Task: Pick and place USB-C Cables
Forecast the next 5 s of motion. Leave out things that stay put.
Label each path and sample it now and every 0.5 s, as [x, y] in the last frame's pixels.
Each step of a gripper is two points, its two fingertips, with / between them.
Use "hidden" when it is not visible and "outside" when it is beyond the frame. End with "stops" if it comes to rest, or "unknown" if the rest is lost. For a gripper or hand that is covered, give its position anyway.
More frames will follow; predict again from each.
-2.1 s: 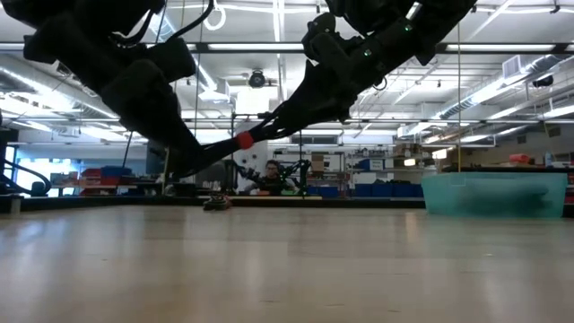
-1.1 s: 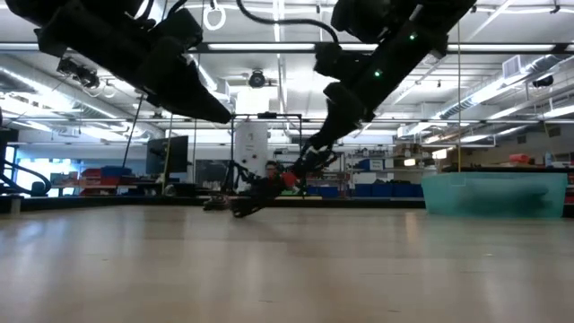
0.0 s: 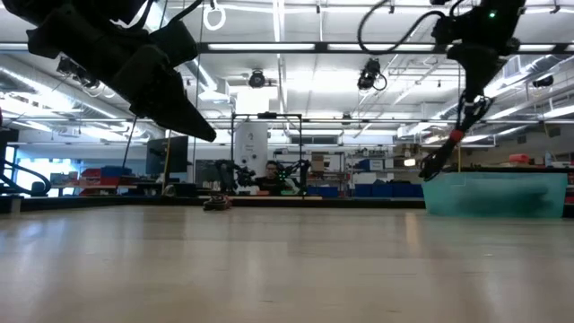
long black cable bundle with red strap: [456, 137] [474, 157] [481, 170] [483, 173] stops
robot's left gripper: [214, 137]/[214, 134] [213, 138]/[214, 135] [213, 138]/[214, 135] [205, 147]/[204, 146] [180, 168]/[183, 172] [197, 154]/[198, 158] [210, 142]/[211, 146] [211, 154]/[211, 158] [219, 148]/[218, 153] [227, 141]/[229, 140] [191, 142]/[196, 142]
robot's right gripper: [469, 101]/[470, 101] [501, 138]/[504, 136] [513, 152]/[520, 146] [464, 147]/[470, 143] [343, 94]/[350, 98] [292, 132]/[300, 134] [284, 107]/[292, 111] [288, 94]/[297, 98] [270, 57]/[277, 64] [274, 88]/[280, 93] [275, 88]/[280, 94]

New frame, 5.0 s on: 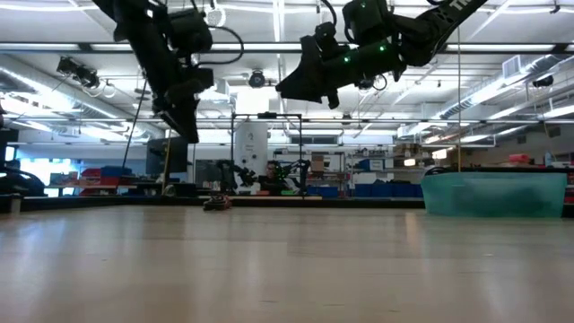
short black cable coil with red strap: [217, 203] [217, 203] [217, 203] [217, 203] [217, 203] [229, 204] [237, 202] [255, 170] [269, 155] [284, 141] [288, 115]
robot's left gripper: [191, 142]/[196, 142] [183, 156]/[190, 156] [199, 177]/[206, 177] [211, 175]/[220, 174] [211, 182]/[221, 179] [215, 200]/[232, 196] [228, 213]/[240, 211] [246, 173]/[248, 172] [262, 156]/[263, 155] [276, 146]/[277, 146] [287, 120]/[288, 118]
robot's right gripper: [275, 88]/[280, 94] [263, 54]/[268, 61] [271, 80]/[276, 87] [273, 84]/[277, 90] [275, 88]/[280, 95] [276, 89]/[280, 95] [283, 100]/[287, 105] [308, 127]/[311, 130] [303, 122]/[303, 122] [303, 118]/[304, 123] [312, 126]/[312, 128]

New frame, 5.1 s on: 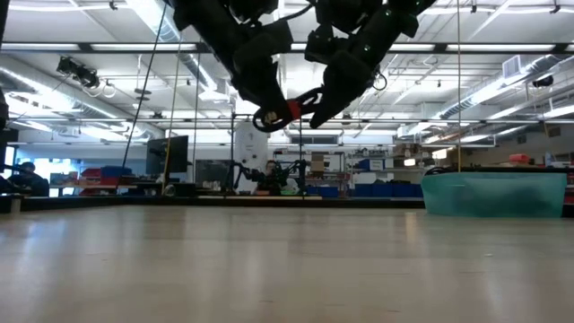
short black cable coil with red strap: [289, 109] [286, 111] [306, 127] [365, 127] [421, 116] [451, 133] [459, 152] [465, 168] [469, 175] [478, 186] [487, 198]
robot's left gripper: [286, 116]/[288, 114] [281, 119]/[282, 117] [250, 126]/[253, 128] [207, 104]/[209, 105] [199, 128]/[199, 130] [200, 125]/[201, 124] [177, 148]/[177, 148] [178, 147]/[178, 147] [169, 154]/[169, 154] stops
robot's right gripper: [311, 125]/[311, 127] [310, 124]/[310, 124] [324, 134]/[323, 134] [375, 131]/[375, 131] [455, 111]/[455, 111] [481, 118]/[482, 118] [482, 122]/[488, 121] [471, 121]/[475, 124] [451, 127]/[456, 134] [495, 162]/[499, 158] [499, 151]/[501, 148]

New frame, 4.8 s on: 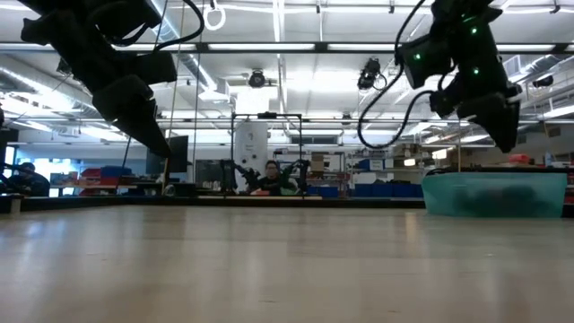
long black cable bundle with red strap: [484, 174] [484, 174] [484, 174] [484, 174] [484, 174] [484, 174] [484, 174] [484, 174] [484, 174] [479, 178] [434, 185]
short black cable coil with red strap: [487, 198] [487, 198] [487, 198] [487, 198] [487, 198] [487, 198] [487, 198] [487, 198] [487, 198] [477, 196] [416, 186]
translucent teal plastic bin: [494, 195] [494, 195] [494, 195] [494, 195] [494, 195] [494, 195] [494, 195] [494, 195] [494, 195] [486, 193] [435, 185]
robot's left gripper: [169, 154]/[169, 154] [169, 154]/[169, 154] [173, 150]/[172, 149] [207, 99]/[204, 95] [200, 39]/[191, 28] [167, 12]/outside [170, 55]/[155, 40] stops
robot's right gripper: [510, 152]/[514, 147] [505, 154]/[503, 151] [509, 161]/[505, 158] [508, 167]/[505, 164] [504, 167]/[501, 165] [488, 170]/[485, 168] [486, 170]/[483, 169] [517, 165]/[513, 164] [525, 173]/[518, 171] [513, 189]/[513, 189] [430, 169]/[430, 169]

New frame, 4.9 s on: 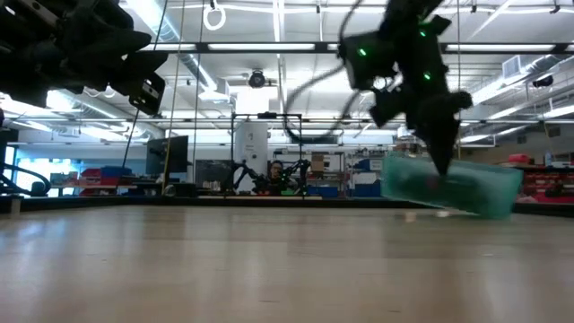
long black cable bundle with red strap: [450, 185] [370, 188] [330, 193] [326, 193] [324, 193] [323, 193] [321, 193] stops
short black cable coil with red strap: [432, 186] [350, 187] [303, 196] [301, 196] [300, 196] [300, 196] [300, 196] [300, 196] [297, 196] stops
translucent teal plastic bin: [451, 185] [369, 184] [326, 192] [322, 192] [320, 192] [319, 192] [317, 192] stops
robot's right gripper: [448, 175]/[448, 175] [367, 172]/[366, 172] [316, 182]/[316, 182] [310, 182]/[310, 183] [308, 183]/[308, 183] [309, 183]/[308, 183] [310, 183]/[310, 183] [311, 183]/[310, 183] [307, 183]/[307, 183] stops

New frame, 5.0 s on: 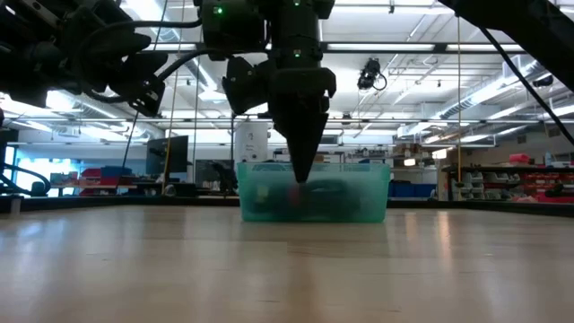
robot's left gripper: [167, 58]/[152, 43] [167, 62]/[151, 47] [164, 54]/[150, 40] [139, 65]/[139, 65] [128, 46]/[128, 46] [128, 46]/[127, 46] [110, 21]/[109, 20] [116, 28]/[115, 27] [121, 45]/[120, 44] [131, 54]/[130, 52] [134, 53]/[132, 51]
robot's right gripper: [304, 181]/[303, 181] [297, 134]/[297, 139] [310, 22]/[310, 30] [365, 40]/[365, 41] [390, 45]/[390, 45] [402, 41]/[402, 41] [427, 43]/[426, 44] [438, 56]/[438, 57] [437, 69]/[437, 69] stops

